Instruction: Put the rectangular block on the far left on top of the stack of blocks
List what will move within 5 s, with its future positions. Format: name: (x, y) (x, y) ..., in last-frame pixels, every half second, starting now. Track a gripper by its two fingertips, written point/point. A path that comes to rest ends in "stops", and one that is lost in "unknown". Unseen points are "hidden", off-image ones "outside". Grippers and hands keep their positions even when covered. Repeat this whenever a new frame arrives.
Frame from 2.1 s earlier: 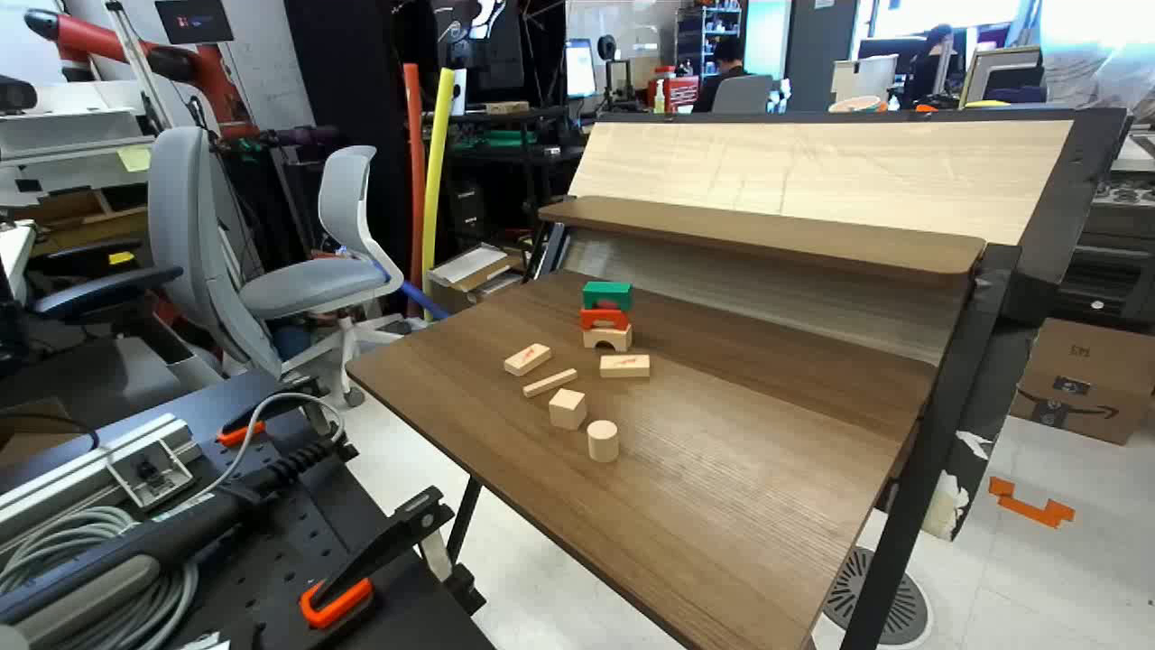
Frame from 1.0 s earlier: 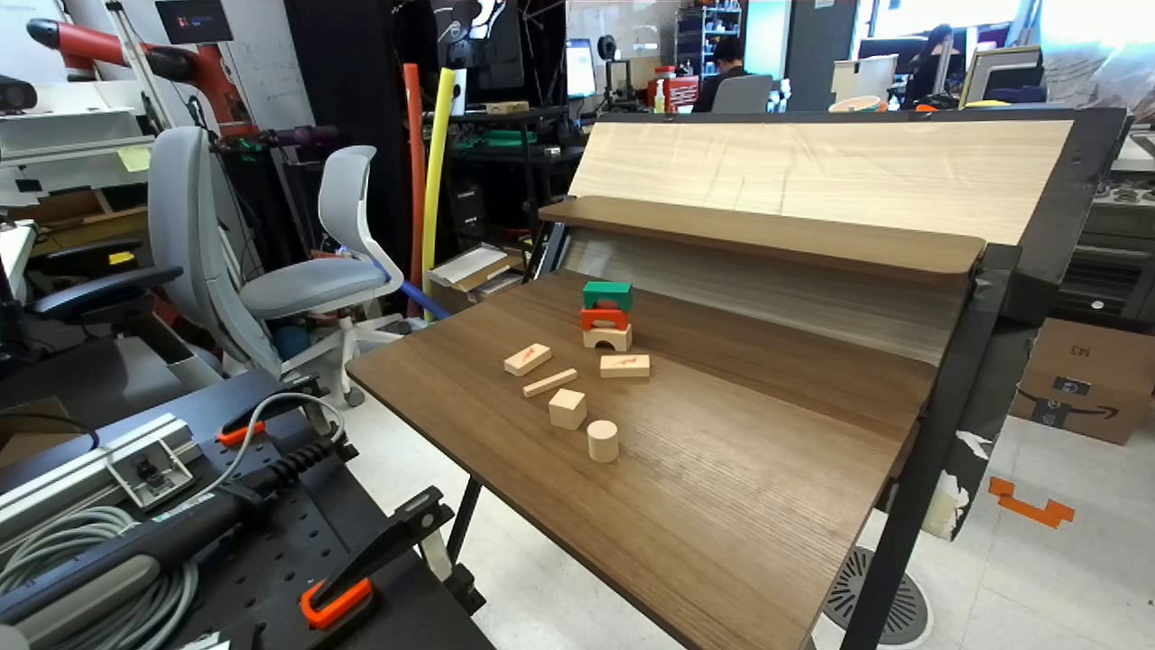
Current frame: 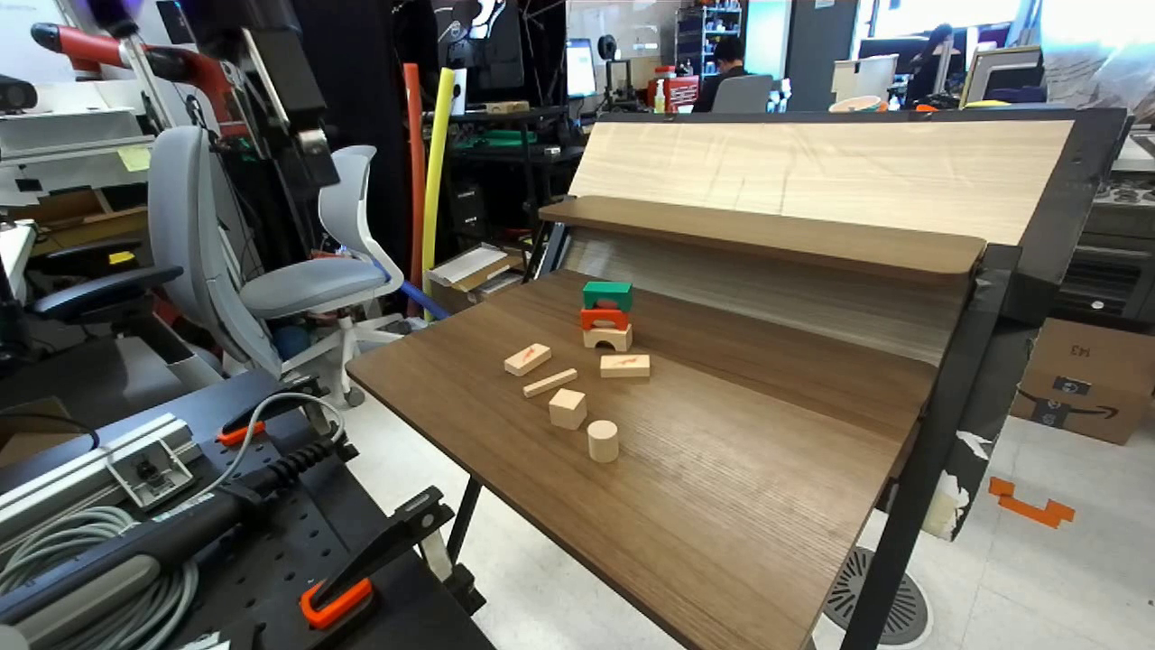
gripper: (325, 177)/(305, 190) (427, 245)/(401, 254) (428, 242)/(403, 252) (441, 265)/(428, 260) (507, 284)/(493, 270) (534, 278)/(521, 263) (534, 290)/(516, 278) (541, 328)/(512, 319) (544, 335)/(506, 330) (546, 334)/(506, 324) (547, 332)/(508, 315)

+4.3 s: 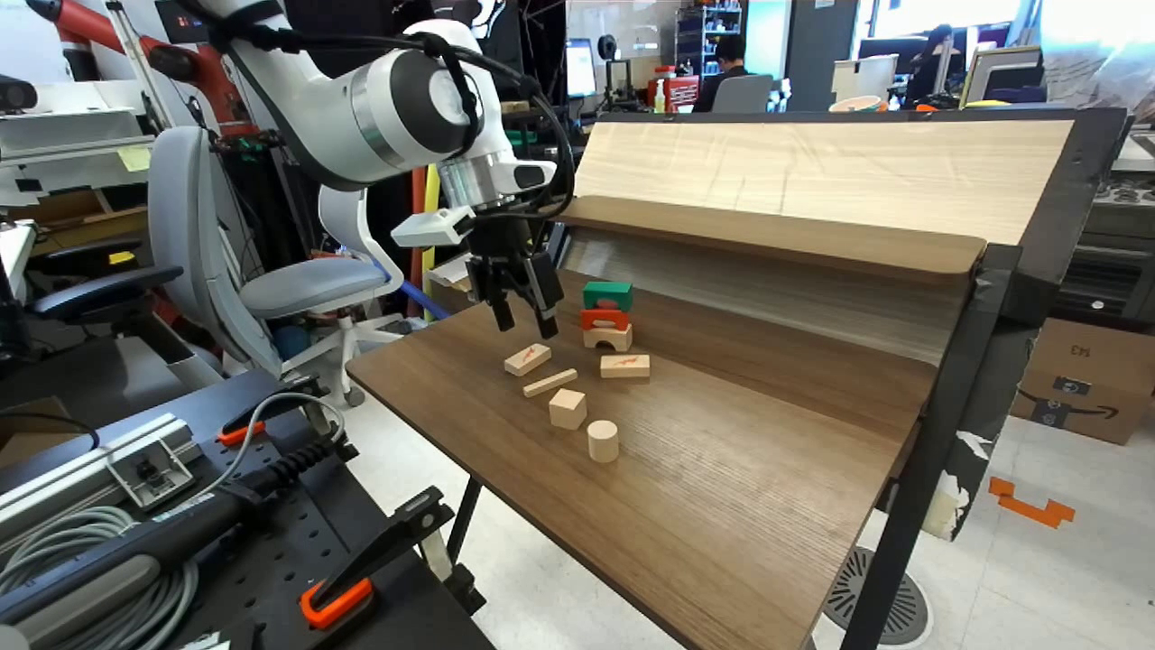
rectangular wooden block: (527, 359) (527, 359) (527, 359) (527, 359) (536, 361) (533, 353) (539, 321) (547, 288) (558, 259) (572, 254) (579, 264)
gripper: (549, 334)/(509, 327) (545, 331)/(506, 315) (545, 349)/(506, 330) (543, 378)/(508, 359) (542, 372)/(526, 364) (537, 359)/(524, 353) (538, 335)/(526, 329) (544, 294)/(533, 289) (560, 265)/(553, 261) (572, 258)/(570, 253) (576, 272)/(576, 266)

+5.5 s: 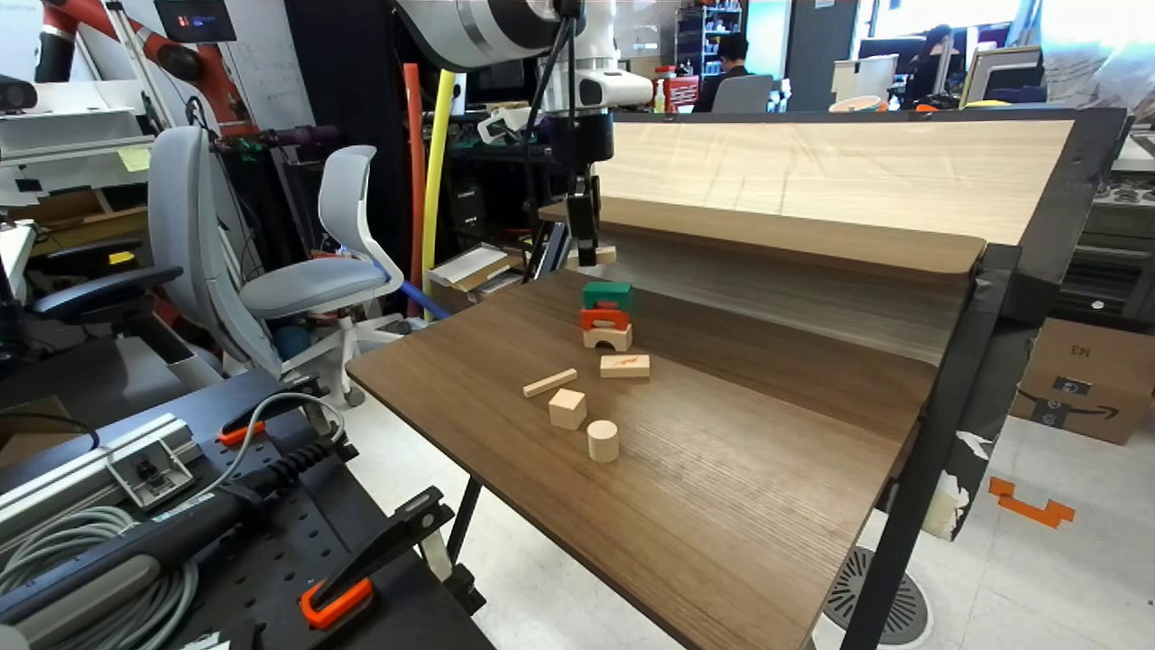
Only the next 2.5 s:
rectangular wooden block: (590, 256) (607, 263) (609, 269) (609, 274) (607, 280) (606, 283)
gripper: (589, 265)/(591, 258) (604, 270)/(606, 263) (607, 274)/(610, 267) (603, 283)/(606, 276) (599, 288)/(606, 274) (591, 268)/(598, 250)

